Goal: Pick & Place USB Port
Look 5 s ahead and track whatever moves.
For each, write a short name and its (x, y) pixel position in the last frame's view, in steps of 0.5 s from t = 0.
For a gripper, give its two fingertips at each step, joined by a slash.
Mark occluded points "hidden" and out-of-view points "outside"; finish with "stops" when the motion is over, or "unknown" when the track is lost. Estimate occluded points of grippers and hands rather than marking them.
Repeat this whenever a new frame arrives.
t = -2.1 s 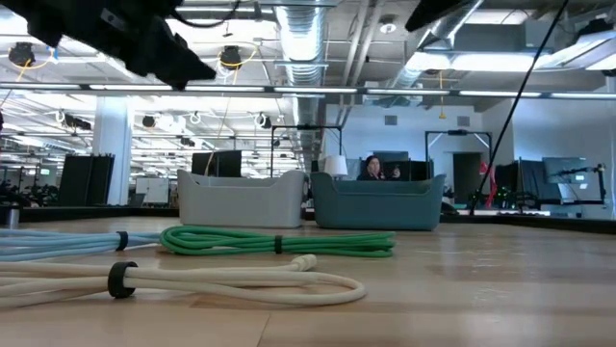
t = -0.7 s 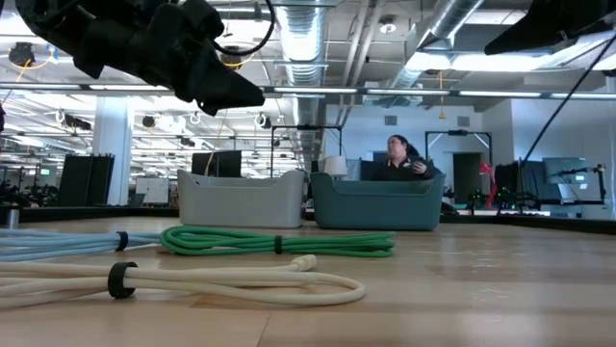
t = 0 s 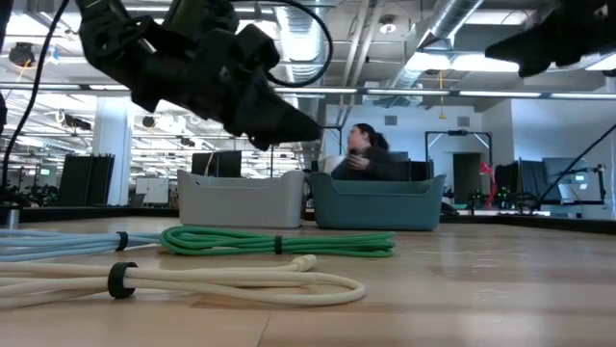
green coiled cable: (277, 242) (277, 242) (277, 242) (277, 242) (277, 242) (277, 242) (279, 242) (280, 242) (280, 242) (287, 203) (293, 164)
robot's left gripper: (318, 132)/(314, 126) (322, 137)/(323, 128) (333, 138)/(336, 135) (339, 124)/(339, 114) (327, 116)/(328, 103) (299, 189)/(298, 180) (286, 245)/(288, 235) (278, 250)/(279, 235) (279, 274)/(282, 266) (285, 271)/(285, 270) (312, 213)/(312, 213)
robot's right gripper: (489, 50)/(488, 50) (476, 91)/(476, 91) stops

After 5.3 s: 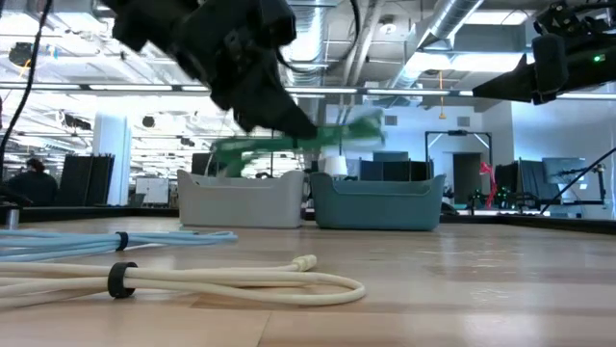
green coiled cable: (297, 141) (276, 143) (244, 162) (237, 179) hidden hidden hidden hidden hidden hidden hidden
robot's left gripper: (312, 132)/(312, 132) (289, 112)/(289, 112) (256, 159)/(257, 159) (249, 172)/(249, 173) (244, 176)/(247, 177) (267, 137)/(268, 135) (231, 113)/(231, 112) (194, 163)/(194, 163) (192, 159)/(192, 159) (206, 177)/(211, 171) (190, 239)/(204, 223)

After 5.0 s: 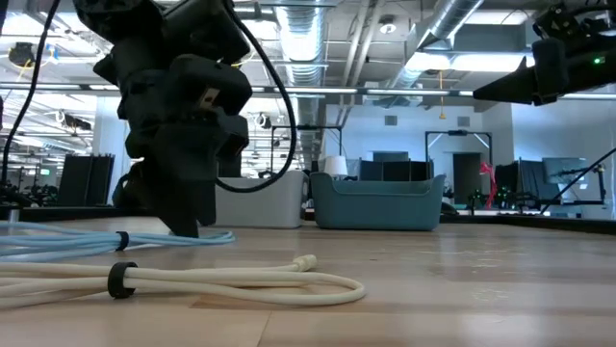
light blue coiled cable: (112, 241) (112, 243) (114, 241) (120, 238) (166, 209) (226, 138) (246, 136) (236, 162) (231, 181) (233, 187) (233, 189)
robot's left gripper: (190, 239)/(204, 223) (195, 248)/(210, 230) (201, 246)/(206, 240) (208, 242)/(208, 242) (243, 169)/(244, 169) (264, 94)/(264, 94) (265, 94)/(265, 94) (259, 121)/(259, 121) (260, 175)/(260, 175) (266, 168)/(268, 168) (287, 153)/(292, 149)

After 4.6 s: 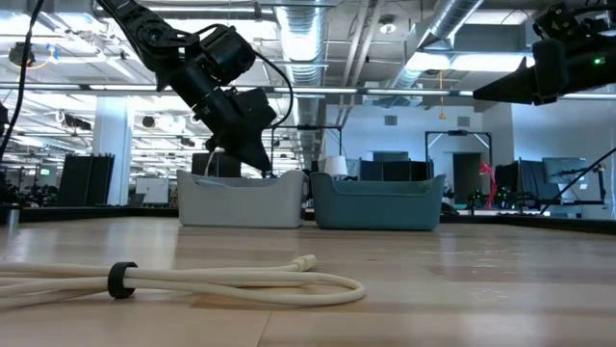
robot's left gripper: (266, 168)/(269, 167) (297, 143)/(301, 138) (308, 116)/(307, 107) (306, 71)/(304, 64) (288, 56)/(286, 49) (288, 57)/(287, 49) (287, 58)/(286, 50) (287, 59)/(286, 50) (287, 59)/(286, 51) (285, 64)/(284, 55) (284, 66)/(282, 57)
robot's right gripper: (474, 94)/(474, 94) (474, 94)/(474, 94) (474, 94)/(474, 94) (481, 54)/(480, 55) (501, 37)/(499, 39) outside outside outside outside outside outside

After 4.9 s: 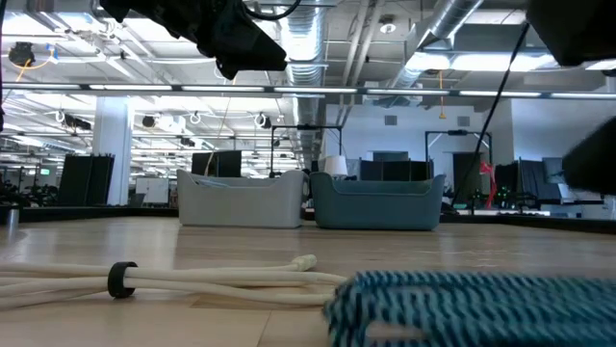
teal braided cord bundle: (491, 314) (445, 185) (399, 110) (367, 128) (365, 162) (375, 197) stops
robot's left gripper: (284, 65)/(283, 57) (284, 66)/(282, 57) (284, 66)/(282, 57) (284, 66)/(282, 58) (275, 84)/(273, 77) (270, 97)/(268, 91) (270, 96)/(268, 90) (272, 94)/(270, 88) stops
robot's right gripper: outside (596, 103)/(596, 103) (444, 115)/(444, 115) (405, 132)/(405, 132) (401, 173)/(401, 173) (399, 200)/(399, 200) (391, 175)/(394, 171) (383, 90)/(384, 94) (387, 6)/(384, 18) outside (447, 7)/(438, 20)

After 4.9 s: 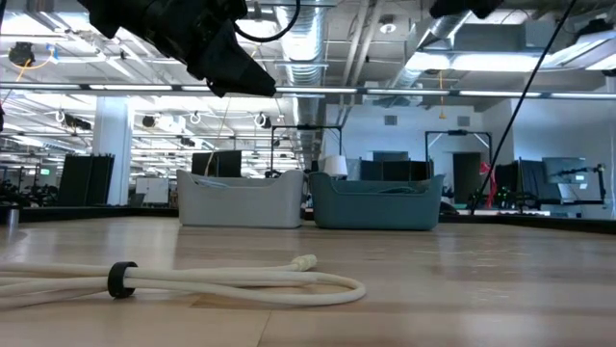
robot's left gripper: (273, 91)/(272, 85) (270, 87)/(269, 75) (239, 87)/(237, 83) (267, 54)/(263, 47) (219, 131)/(206, 112) (220, 136)/(200, 113) (286, 20)/outside (262, 142)/(257, 126) (274, 176)/(271, 164) (215, 168)/(198, 132) (119, 246)/(94, 225)
robot's right gripper: outside/(434, 9) (451, 49)/(444, 59) stops

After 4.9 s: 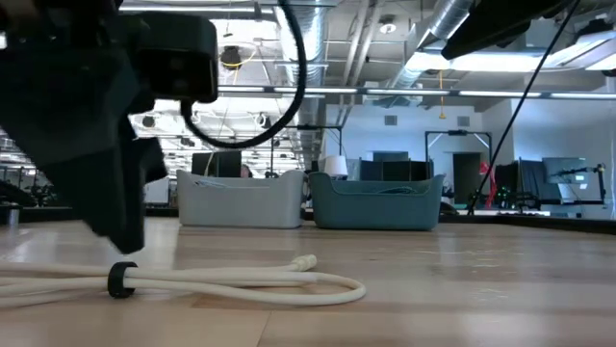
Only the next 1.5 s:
white coiled cable: (164, 282) (168, 284) (173, 285) (177, 286)
robot's left gripper: (136, 240)/(114, 221) (70, 296)/(27, 276) (97, 323)/(66, 308) (107, 298)/(105, 297)

